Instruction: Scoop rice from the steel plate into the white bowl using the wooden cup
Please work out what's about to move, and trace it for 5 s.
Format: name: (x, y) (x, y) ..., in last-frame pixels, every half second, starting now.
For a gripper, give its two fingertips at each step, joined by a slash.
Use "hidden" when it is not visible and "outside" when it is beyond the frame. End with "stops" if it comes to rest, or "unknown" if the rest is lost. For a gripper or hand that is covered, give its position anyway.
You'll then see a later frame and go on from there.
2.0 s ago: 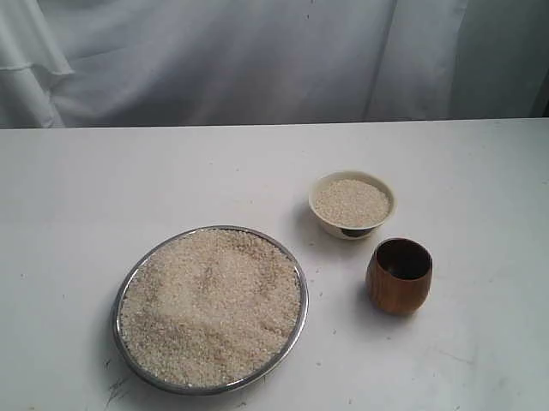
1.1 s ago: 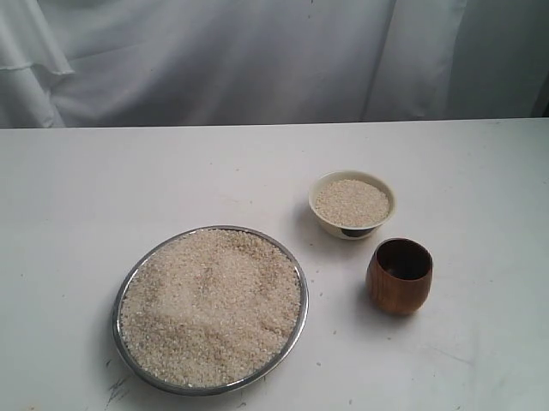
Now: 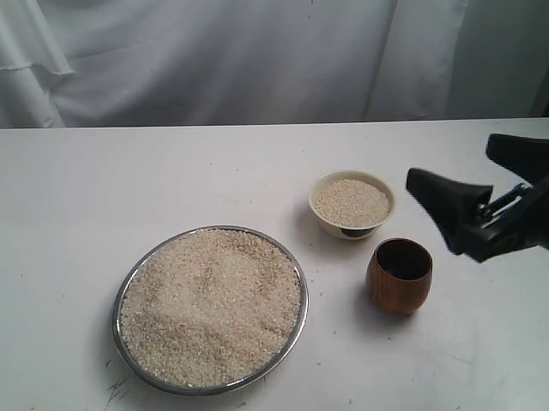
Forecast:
wooden cup: (399, 277) (399, 277) (399, 277) (399, 277) (399, 277) (399, 277) (399, 277) (399, 273) (399, 263) (399, 233) (393, 138)
robot's right gripper: (414, 175)/(489, 142) (398, 258)/(465, 209) (406, 292)/(472, 250) (382, 315)/(436, 273) (371, 289)/(423, 252) (371, 288)/(423, 257) (370, 297)/(420, 264) (373, 297)/(413, 267) (371, 296)/(408, 273) (373, 252)/(412, 232) (361, 142)/(407, 116)

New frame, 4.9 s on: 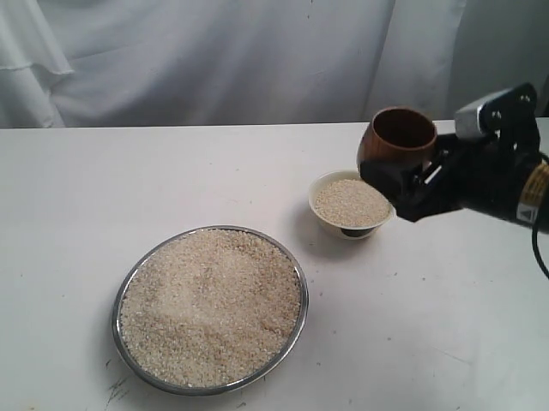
wooden cup: (396, 148) (380, 98) (382, 101) (365, 81) (329, 64) (291, 117) (262, 185) (233, 221) (217, 246) (213, 266) (214, 274)
robot's right gripper: (365, 165)/(409, 141) (351, 127)/(401, 89) (355, 127)/(406, 89) (341, 105)/(391, 61) (306, 102)/(350, 48) (294, 144)/(323, 82) (276, 215)/(266, 155) (267, 236)/(228, 196) (241, 247)/(193, 217) (245, 273)/(199, 240) (248, 301)/(203, 263)

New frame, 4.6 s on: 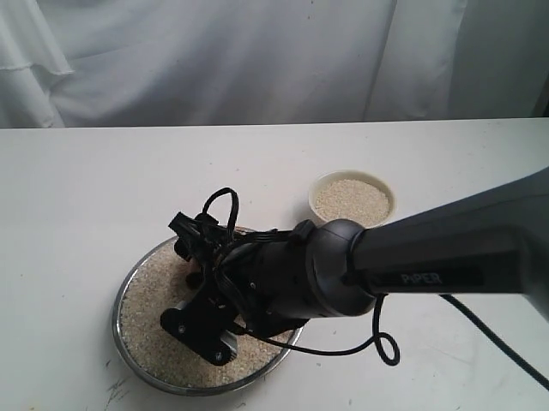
wooden cup: (213, 268) (215, 275) (217, 282) (219, 289) (216, 296) (215, 296) (198, 293) (191, 280) (204, 240) (269, 178) (350, 140)
steel plate of rice: (210, 310) (209, 313) (207, 317) (206, 320) stops
robot's right gripper: (245, 278)/(199, 244) (245, 307)/(201, 267) (241, 316)/(204, 269) (237, 324)/(211, 269) (227, 339)/(208, 281) (220, 341)/(202, 282) (201, 344)/(190, 283) (201, 316)/(200, 258) (208, 276)/(206, 217) (269, 217)/(271, 164) (360, 164)/(371, 115)

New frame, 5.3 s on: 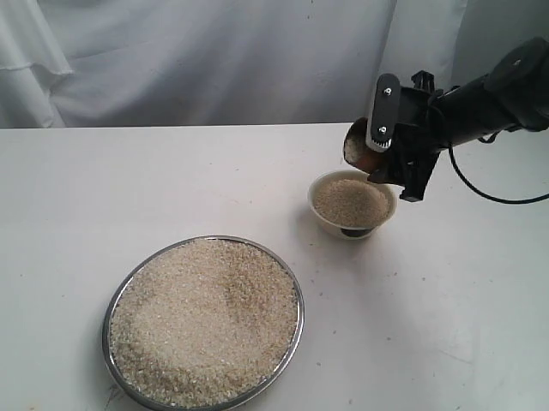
wooden cup: (370, 147) (370, 155) (371, 154) (370, 152) (365, 146) (360, 139) (329, 141) (299, 142) (237, 185) (181, 234) (178, 252)
robot's right gripper: (375, 177)/(381, 129) (380, 183)/(373, 134) (390, 182)/(372, 135) (390, 175)/(363, 132) (388, 170)/(354, 133) (391, 152)/(353, 117) (385, 138)/(342, 108) (366, 148)/(339, 100) (245, 212)/(210, 165) (204, 237)/(161, 206) (205, 254)/(155, 235)

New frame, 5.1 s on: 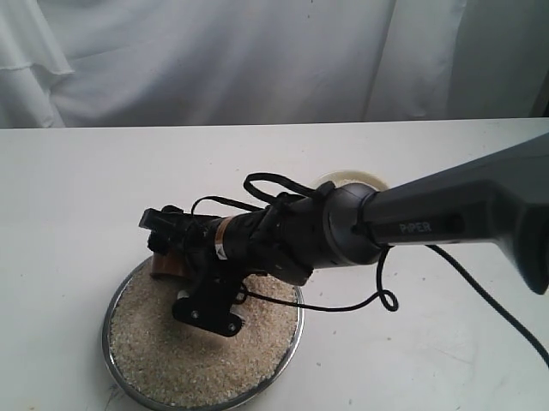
wooden cup: (178, 256) (190, 267) (197, 277) (195, 283) (192, 288) (191, 287) (194, 256) (240, 212) (316, 157) (345, 150) (361, 154)
robot's right gripper: (207, 257)/(157, 236) (220, 279)/(176, 247) (223, 300)/(183, 259) (209, 322)/(175, 272) (201, 327)/(176, 272) (202, 334)/(182, 276) (204, 298)/(195, 236) (219, 263)/(217, 205) (302, 192)/(311, 143) (379, 179)/(378, 128) (383, 181)/(367, 131)

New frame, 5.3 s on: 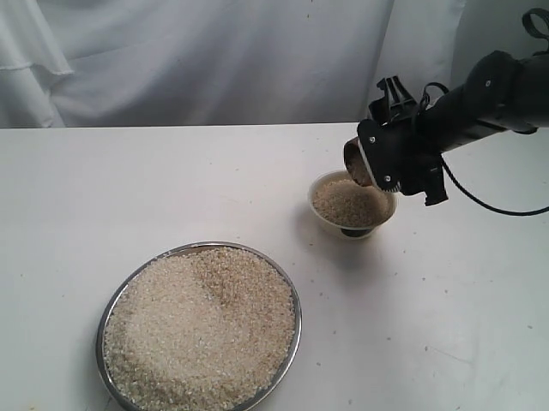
wooden cup: (371, 157) (373, 151) (365, 146) (362, 143) (360, 136) (354, 117) (324, 83) (307, 40) hidden hidden hidden
robot's right gripper: (389, 181)/(370, 132) (396, 172)/(371, 127) (388, 165)/(355, 125) (390, 162)/(353, 126) (386, 140)/(347, 108) (373, 143)/(360, 89) (290, 112)/(323, 72) (293, 54)/(334, 20) outside outside outside

